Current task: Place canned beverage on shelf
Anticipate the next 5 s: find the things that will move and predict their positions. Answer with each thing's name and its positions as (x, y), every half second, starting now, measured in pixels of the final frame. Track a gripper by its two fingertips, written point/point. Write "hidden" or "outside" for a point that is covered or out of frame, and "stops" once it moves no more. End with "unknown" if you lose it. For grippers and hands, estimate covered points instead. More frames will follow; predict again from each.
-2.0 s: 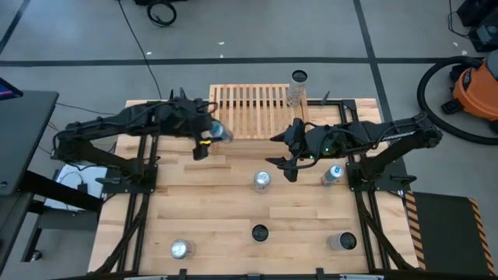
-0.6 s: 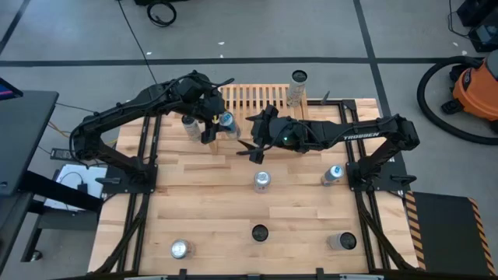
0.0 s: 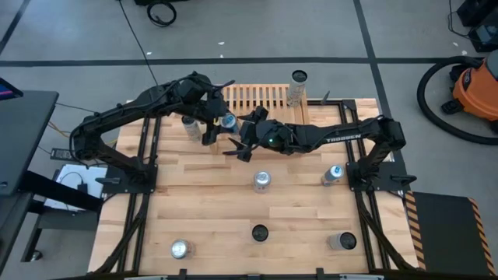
blue beverage can: (232, 128) (232, 127) (233, 126) (234, 125) (236, 122) (243, 115) (252, 108) (260, 104) (268, 100) (270, 96) (270, 93)
robot's left gripper: (234, 117)/(233, 131) (234, 117)/(233, 130) (234, 116)/(233, 130) (235, 115)/(235, 128) (236, 107)/(236, 126) (239, 102)/(239, 123) (235, 95)/(238, 116) (223, 94)/(226, 115) stops
robot's right gripper: (229, 137)/(238, 117) (231, 133)/(236, 120) (231, 133)/(236, 121) (232, 131)/(237, 119) (233, 129)/(239, 117) (241, 119)/(250, 109) (248, 110)/(259, 103) (262, 101)/(273, 97) (267, 101)/(279, 98) (266, 98)/(278, 94) (264, 97)/(278, 93)

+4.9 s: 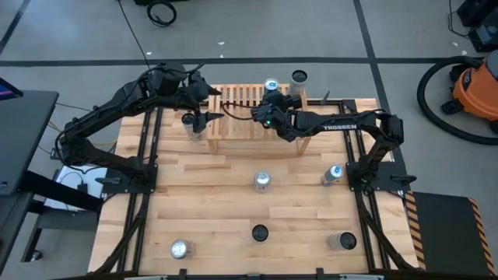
robot's left gripper: (221, 94)/(224, 115) (221, 94)/(224, 115) (221, 94)/(224, 115) (221, 94)/(224, 115) (221, 94)/(224, 115) (221, 94)/(224, 115) (221, 94)/(224, 115) (221, 94)/(224, 114) (221, 94)/(225, 114) (216, 102)/(220, 121) (213, 108)/(216, 127)
robot's right gripper: (265, 97)/(278, 93) (264, 98)/(278, 94) (263, 99)/(277, 95) (263, 100)/(277, 95) (263, 99)/(277, 94) (261, 101)/(275, 95) (261, 101)/(276, 95) (263, 96)/(278, 90) (262, 93)/(277, 84) (264, 115)/(277, 101) (264, 155)/(270, 138)

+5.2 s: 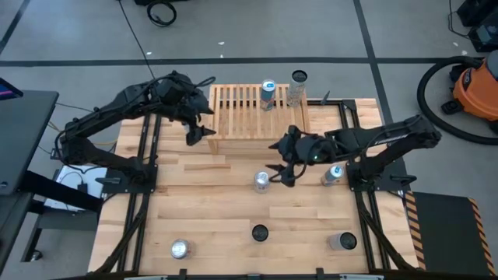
robot's right gripper: (266, 166)/(270, 148) (265, 173)/(268, 156) (263, 184)/(265, 164) (263, 190)/(264, 171) (261, 188)/(264, 170) (264, 186)/(267, 167) (266, 186)/(270, 168) (263, 187)/(267, 169) (262, 187)/(265, 170) stops

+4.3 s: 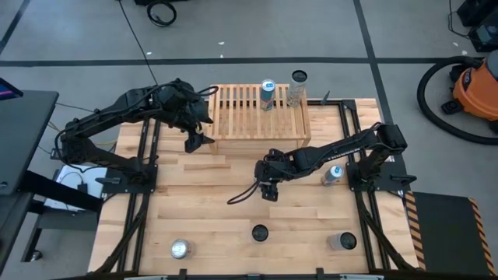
silver can with red lettering: (262, 182) (262, 181) (262, 181) (260, 178) (255, 161) (251, 139) (251, 122) (248, 119) stops
robot's right gripper: (261, 187)/(264, 171) (261, 187)/(264, 172) (260, 187)/(263, 173) (258, 183)/(262, 169) (253, 164)/(257, 149) (249, 140)/(253, 126) (248, 121)/(253, 107) (244, 119)/(249, 105) (245, 118)/(250, 103) (245, 119)/(250, 102) (243, 109)/(249, 89)

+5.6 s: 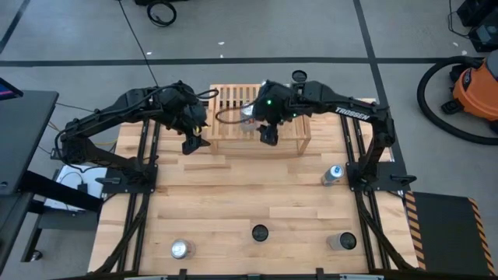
silver can with red lettering: (247, 117) (247, 117) (247, 113) (247, 106) (247, 104) stops
robot's left gripper: (208, 127)/(210, 144) (206, 128)/(208, 146) (206, 128)/(208, 146) (206, 128)/(207, 146) (206, 128)/(207, 146) (211, 122)/(212, 140) (236, 121)/(234, 140) (247, 122)/(246, 139) (249, 118)/(249, 136) (246, 110)/(247, 127) (252, 120)/(252, 137)
robot's right gripper: (258, 131)/(260, 118) (255, 134)/(255, 133) (252, 128)/(252, 128) (250, 118)/(250, 118) (250, 124)/(250, 124) (252, 126)/(252, 126) (268, 107)/(268, 106) (273, 103)/(273, 102) stops

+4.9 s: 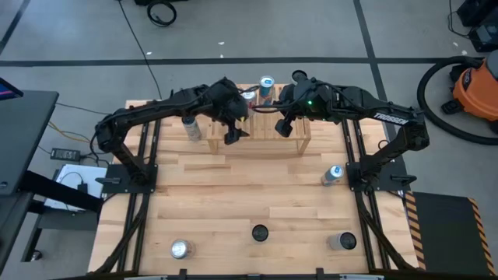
robot's left gripper: (250, 118)/(250, 136) (258, 114)/(259, 132) (254, 107)/(258, 124) (252, 110)/(255, 127) (233, 103)/(237, 121) (221, 93)/(225, 112) (223, 90)/(230, 107) (228, 82)/(236, 99) (224, 70)/(232, 87) (233, 74)/(237, 92) (241, 73)/(245, 90)
robot's right gripper: (274, 105)/(274, 105) (274, 106)/(274, 106) (274, 107)/(274, 107) (274, 108)/(275, 108) (268, 104)/(268, 103) (256, 113)/(260, 103) (256, 112)/(263, 97) (256, 112)/(263, 98) (256, 112)/(263, 98) (261, 116)/(266, 101) (261, 116)/(266, 101)

